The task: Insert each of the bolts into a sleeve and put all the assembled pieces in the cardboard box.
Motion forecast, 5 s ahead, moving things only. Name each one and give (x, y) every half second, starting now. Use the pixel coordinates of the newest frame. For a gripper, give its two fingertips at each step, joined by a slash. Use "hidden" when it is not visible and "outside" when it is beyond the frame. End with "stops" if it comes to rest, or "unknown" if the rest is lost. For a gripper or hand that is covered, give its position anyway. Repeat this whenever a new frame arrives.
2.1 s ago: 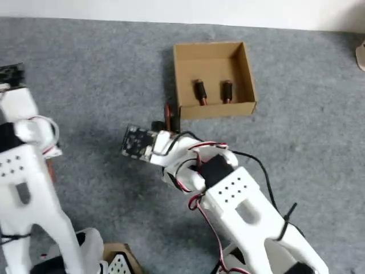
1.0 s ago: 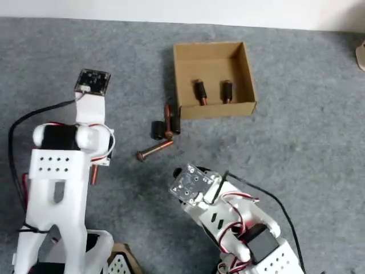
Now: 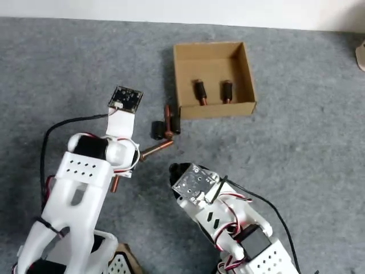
copper bolt: (120, 172) (121, 172) (121, 168) (139, 140) (141, 136) (147, 133) (158, 141) (161, 141) (160, 141) (162, 142) (165, 144)
black sleeve: (179, 173) (184, 164) (185, 165) (181, 168) (180, 168) (179, 167) (179, 167) (179, 167) (178, 166) (178, 164) (177, 163)
left gripper: (121, 159)/(129, 162) (121, 159)/(130, 162) (121, 155)/(130, 158) (137, 125)/(147, 126) (134, 123)/(145, 121) (135, 123)/(145, 117) (146, 131)/(156, 126) (150, 129)/(160, 125) (149, 129)/(159, 125) (150, 131)/(160, 127) (154, 132)/(163, 128)
right gripper: (171, 174)/(181, 165) (176, 164)/(187, 156) (177, 166)/(189, 156) (172, 170)/(185, 159) (171, 169)/(184, 159) (170, 169)/(182, 158) (169, 168)/(181, 158) (169, 168)/(181, 158) (169, 167)/(181, 157) (168, 165)/(180, 155) (168, 164)/(180, 154)

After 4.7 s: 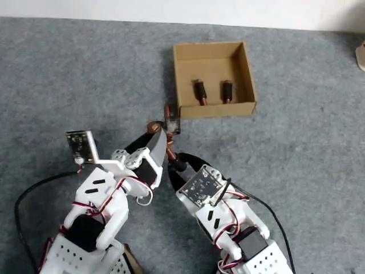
copper bolt: (164, 143) (166, 145) (170, 151) (174, 160) (178, 164) (184, 165) (193, 161) (201, 162) (208, 155) (214, 143) (216, 118)
black sleeve: (177, 163) (177, 163) (178, 164) (179, 163) (180, 164) (184, 163) (192, 159) (200, 160) (207, 153) (214, 142) (216, 115)
left gripper: (152, 132)/(162, 128) (155, 133)/(165, 130) (159, 139)/(171, 137) (164, 148)/(176, 147) (167, 152)/(184, 154) (166, 154)/(203, 167) (158, 154)/(198, 169) (143, 152)/(188, 159) (133, 153)/(170, 154) (127, 155)/(145, 152) (126, 160)/(136, 157)
right gripper: (168, 164)/(180, 154) (168, 165)/(180, 154) (169, 165)/(181, 154) (172, 164)/(183, 153) (173, 164)/(185, 154) (175, 161)/(188, 151) (183, 157)/(196, 147) (191, 158)/(204, 149) (198, 152)/(211, 145) (205, 141)/(217, 136) (208, 115)/(220, 110)

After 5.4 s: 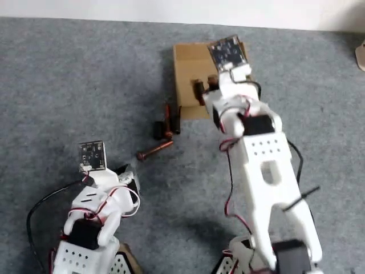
copper bolt: (217, 94) (223, 80) (220, 74) (219, 78) (217, 84) (217, 89) stops
black sleeve: (216, 91) (222, 77) (220, 71) (218, 75) (217, 82) (216, 86) stops
left gripper: (126, 165)/(132, 163) (124, 174)/(130, 173) (120, 190)/(127, 190) (119, 194)/(126, 194) (119, 194)/(126, 194) (119, 194)/(126, 194) (119, 194)/(126, 194) (119, 194)/(126, 194) (124, 191)/(131, 191) (129, 188)/(136, 188) (134, 185)/(141, 185)
right gripper: (210, 90)/(221, 87) (216, 78)/(226, 74) (214, 71)/(224, 68) (212, 76)/(223, 73) (209, 83)/(222, 80) (207, 80)/(224, 78) (204, 60)/(230, 63) (208, 53)/(238, 61) (209, 69)/(239, 74) (210, 86)/(239, 87) (211, 103)/(240, 100)

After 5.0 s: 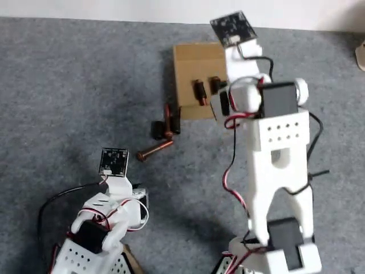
left gripper: (134, 185)/(141, 185) (127, 183)/(134, 185) (121, 180)/(127, 184) (111, 171)/(117, 175) (116, 171)/(122, 176) (125, 160)/(131, 166) (135, 152)/(141, 159) (139, 148)/(146, 158) (139, 147)/(147, 159) (134, 140)/(143, 157) (133, 135)/(138, 159)
right gripper: (211, 103)/(240, 100) (211, 127)/(238, 124) (212, 151)/(237, 147) (208, 150)/(233, 146) (206, 159)/(227, 154) (204, 163)/(221, 156) (203, 162)/(219, 156) stops

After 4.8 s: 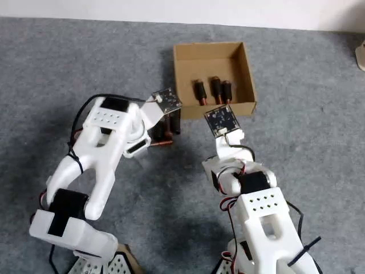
copper bolt: (153, 145) (153, 145) (153, 145) (153, 146) (141, 134) (136, 136) (131, 138) (127, 140) (111, 132) (99, 127) (93, 131)
copper bolt: (168, 122) (168, 122) (168, 122) (168, 122) (156, 111) (155, 111) stops
black sleeve: (158, 130) (158, 130) (158, 130) (158, 130) hidden hidden hidden (130, 128) stops
left gripper: (132, 136)/(140, 158) (134, 134)/(136, 162) (137, 134)/(138, 159) (141, 135)/(142, 158) (129, 128)/(134, 150) (124, 131)/(129, 149) (119, 135)/(123, 148) (115, 139)/(117, 147) (108, 141)/(116, 140) (100, 137)/(107, 134) (99, 141)/(105, 134)

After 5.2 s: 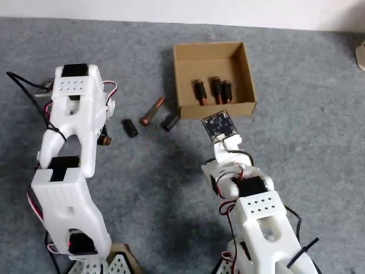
copper bolt: (90, 133) (92, 140) (92, 142) (93, 143) (94, 143) (94, 143) (94, 143) (94, 143) (94, 143) (95, 142) (95, 140)
left gripper: (98, 143)/(104, 135) (98, 147)/(104, 140) (103, 161)/(157, 104) (80, 142)/(133, 130) (79, 136)/(115, 145) (84, 134)/(99, 159) (90, 135)/(96, 168) (97, 138)/(102, 170) (98, 137)/(102, 163) (98, 136)/(101, 153) (100, 136)/(102, 146)

